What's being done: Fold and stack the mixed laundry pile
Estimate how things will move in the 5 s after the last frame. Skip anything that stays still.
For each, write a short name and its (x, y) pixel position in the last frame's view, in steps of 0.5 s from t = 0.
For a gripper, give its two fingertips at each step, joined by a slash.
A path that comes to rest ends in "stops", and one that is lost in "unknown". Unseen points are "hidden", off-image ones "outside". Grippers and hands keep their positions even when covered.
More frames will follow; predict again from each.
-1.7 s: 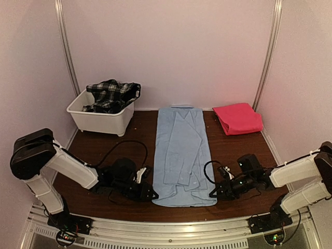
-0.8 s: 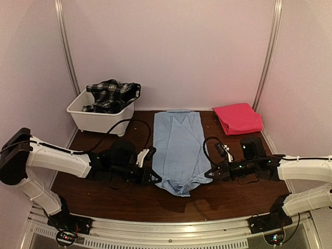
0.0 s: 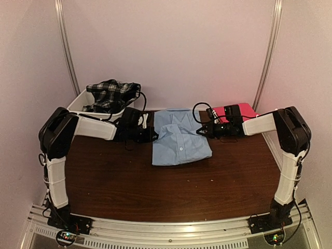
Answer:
light blue button-up shirt: (180, 138) (178, 135) (178, 134) (178, 136) (177, 143) (174, 163) (174, 163) (174, 163) (174, 161) (175, 158) (176, 155)
robot's left gripper: (158, 137)/(159, 137) (159, 134)/(159, 134) (144, 124)/(159, 124) (160, 143)/(173, 146) (162, 158)/(172, 161) (148, 169)/(158, 173) (141, 159)/(150, 160) (144, 164)/(150, 165) (146, 162)/(150, 163) (148, 160)/(148, 160) (150, 152)/(150, 152)
robot's right gripper: (198, 132)/(198, 132) (196, 128)/(198, 130) (202, 117)/(210, 122) (186, 137)/(191, 140) (191, 160)/(196, 162) (204, 158)/(209, 160) (200, 160)/(204, 162) (198, 165)/(201, 166) (199, 164)/(201, 164) (200, 161)/(200, 161) (200, 151)/(201, 151)

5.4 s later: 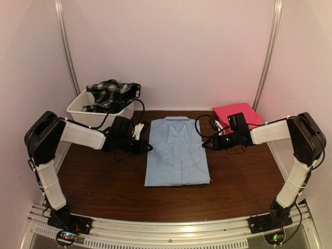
light blue button-up shirt: (177, 153) (176, 148) (176, 148) (176, 148) (176, 148) (176, 146) (176, 147) (176, 147) (177, 147) (177, 147) (180, 161)
robot's left gripper: (152, 148)/(152, 148) (151, 149)/(154, 149) (129, 114)/(145, 118) (167, 149)/(177, 154) (182, 158)/(192, 159) (171, 156)/(179, 156) (169, 170)/(178, 169) (156, 176)/(165, 175) (163, 141)/(172, 141) (160, 148)/(169, 146) (151, 163)/(163, 168)
robot's right gripper: (203, 145)/(203, 146) (200, 149)/(201, 149) (208, 110)/(220, 111) (194, 145)/(201, 149) (199, 145)/(206, 149) (190, 150)/(195, 156) (176, 162)/(181, 171) (193, 170)/(196, 179) (183, 136)/(188, 142) (183, 145)/(189, 151) (194, 165)/(199, 170)

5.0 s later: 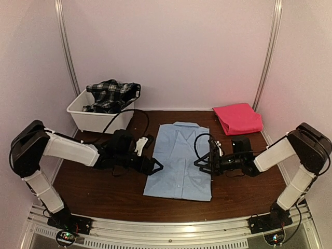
light blue button-up shirt: (181, 162) (181, 162) (181, 162) (182, 167) (188, 180) (193, 180) (193, 183) (193, 187) (193, 188) (192, 189) (186, 194)
robot's left gripper: (150, 161)/(163, 167) (159, 177)/(164, 197) (170, 187)/(170, 199) (171, 187)/(171, 187) (177, 197)/(177, 197) (186, 171)/(186, 171) (189, 156)/(188, 162) (162, 158)/(165, 169) (164, 168)/(168, 176) (185, 173)/(186, 182) (166, 185)/(167, 193)
robot's right gripper: (194, 163)/(200, 168) (184, 154)/(187, 155) (176, 168)/(177, 168) (174, 172)/(175, 172) (178, 160)/(181, 159) (187, 145)/(192, 146) (185, 153)/(189, 154) (175, 162)/(179, 162) (200, 135)/(204, 136) (191, 155)/(194, 157) (191, 169)/(194, 169)

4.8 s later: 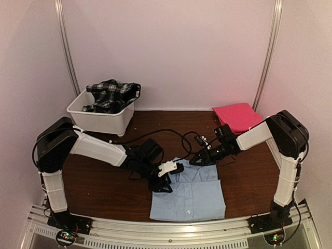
light blue button-up shirt: (188, 191) (183, 198) (183, 198) (183, 198) (183, 194) (183, 188) (183, 185) stops
robot's left gripper: (170, 184)/(171, 192) (176, 181)/(175, 190) (176, 186)/(175, 194) (174, 191)/(174, 192) (177, 174)/(177, 174) (178, 164)/(178, 165) (180, 162)/(180, 162) (180, 164)/(180, 165) (166, 142)/(170, 152) (158, 155)/(163, 161) (162, 159)/(164, 162)
robot's right gripper: (190, 163)/(193, 164) (189, 156)/(193, 156) (183, 165)/(185, 165) (184, 171)/(184, 171) (183, 171)/(184, 171) (184, 169)/(185, 169) (196, 147)/(199, 149) (191, 158)/(195, 159) (210, 151)/(215, 153) (215, 169)/(221, 171) (216, 173)/(218, 174)

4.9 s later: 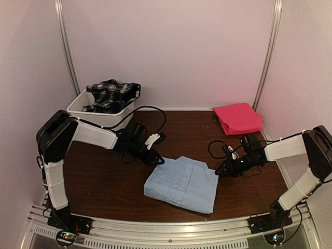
light blue button-up shirt: (183, 185) (186, 181) (189, 174) (188, 168) (187, 163) (187, 163) (187, 163) (187, 162) (187, 162) (184, 160) (183, 158)
robot's left gripper: (160, 159)/(164, 162) (165, 157)/(165, 157) (168, 153)/(168, 153) (169, 147)/(169, 147) (153, 137)/(166, 144) (168, 159)/(177, 169) (177, 171)/(185, 176) (165, 171)/(173, 173) (176, 155)/(185, 159) (172, 160)/(182, 162) (156, 163)/(167, 165)
robot's right gripper: (215, 173)/(219, 174) (220, 165)/(220, 165) (219, 164)/(219, 164) (219, 159)/(219, 159) (214, 141)/(222, 143) (198, 156)/(204, 160) (185, 165)/(191, 170) (195, 169)/(201, 175) (194, 152)/(199, 157) (193, 163)/(199, 168) (197, 157)/(205, 160)

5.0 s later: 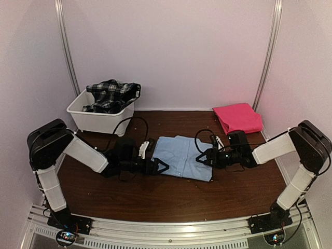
light blue button-up shirt: (183, 158) (183, 158) (183, 159) (183, 163) (183, 168) stops
robot's left gripper: (158, 165)/(169, 167) (160, 141)/(172, 143) (168, 149)/(176, 151) (155, 141)/(166, 143) (145, 147)/(155, 150) (152, 153)/(159, 154) (157, 150)/(161, 150) (156, 152)/(160, 152) (161, 146)/(161, 146) (153, 145)/(159, 146) (155, 138)/(163, 142)
robot's right gripper: (196, 159)/(204, 162) (181, 158)/(185, 159) (176, 168)/(178, 169) (179, 177)/(181, 177) (181, 177)/(183, 176) (170, 183)/(172, 181) (169, 183)/(171, 181) (169, 183)/(171, 182) (168, 184)/(171, 183) (166, 187)/(171, 184) (185, 168)/(190, 166)

